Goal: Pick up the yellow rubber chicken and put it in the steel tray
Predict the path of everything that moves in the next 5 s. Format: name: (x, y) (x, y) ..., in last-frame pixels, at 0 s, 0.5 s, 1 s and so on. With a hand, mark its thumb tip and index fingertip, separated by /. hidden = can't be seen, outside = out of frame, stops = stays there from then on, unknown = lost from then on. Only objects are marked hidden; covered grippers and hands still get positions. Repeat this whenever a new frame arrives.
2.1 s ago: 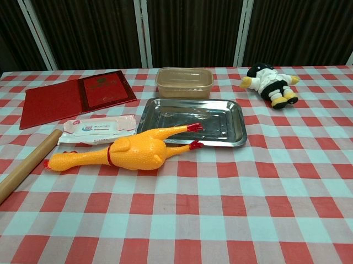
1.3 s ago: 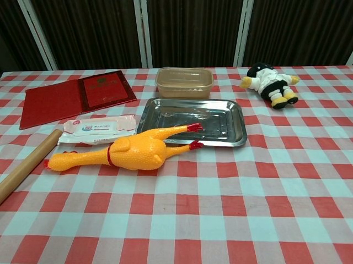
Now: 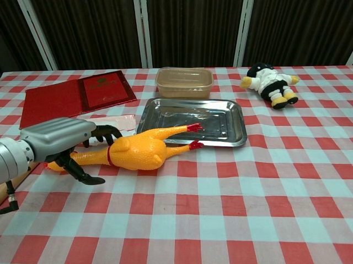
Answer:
yellow rubber chicken: (130, 152) (130, 152) (128, 155) (131, 148) (145, 127) (184, 115) (227, 105) (257, 96) (282, 107) (288, 104) (287, 104)
left robot hand: (104, 182)/(121, 137) (113, 169)/(121, 140) (114, 166)/(121, 144) (117, 160)/(124, 136) (130, 139)/(137, 112) (163, 123)/(176, 95) (208, 110)/(225, 83) (243, 101)/(260, 73) (270, 115)/(282, 81) (279, 113)/(289, 81) (277, 113)/(289, 80)
right robot hand: outside outside outside outside outside outside outside (349, 128)/(304, 64) (330, 136)/(282, 68) (322, 143)/(273, 81) (317, 141)/(276, 82)

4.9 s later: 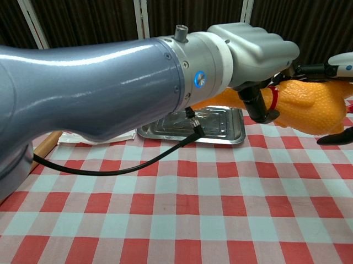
yellow rubber chicken: (288, 104) (284, 103) (281, 104) (282, 105) (283, 105) (282, 105) (279, 105) (281, 105) (283, 106) (278, 106) (275, 105)
left robot hand: (279, 113)/(290, 80) (273, 113)/(285, 80) (271, 114)/(282, 81) (271, 116)/(283, 81) (272, 116)/(284, 81) (272, 115)/(284, 81) (269, 114)/(281, 81) (270, 114)/(282, 81) (269, 115)/(282, 82) (267, 116)/(279, 82) (266, 113)/(278, 81)
right robot hand: (318, 142)/(272, 82) (314, 136)/(287, 81) (310, 135)/(290, 82) (308, 134)/(290, 82) (308, 132)/(291, 82) (318, 137)/(290, 81) (330, 142)/(286, 78) (337, 133)/(304, 79) (340, 123)/(324, 84) (336, 126)/(314, 84) (337, 136)/(301, 84)

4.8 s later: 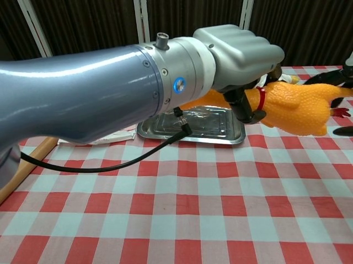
yellow rubber chicken: (275, 105) (275, 104) (282, 104) (286, 104) (284, 105) (279, 104) (270, 103) (231, 95) (187, 86) (175, 93) (187, 106)
left robot hand: (265, 114)/(277, 81) (266, 112)/(279, 81) (275, 113)/(287, 81) (279, 115)/(291, 82) (277, 116)/(289, 83) (272, 115)/(284, 82) (262, 113)/(272, 81) (223, 104)/(230, 74) (180, 95)/(184, 69) (169, 101)/(171, 79) (177, 109)/(181, 78)
right robot hand: (334, 132)/(303, 85) (341, 142)/(297, 84) (338, 137)/(303, 83) (333, 129)/(313, 84) (330, 127)/(314, 86) (340, 134)/(310, 81) (351, 137)/(312, 74) (352, 129)/(331, 65) outside outside outside

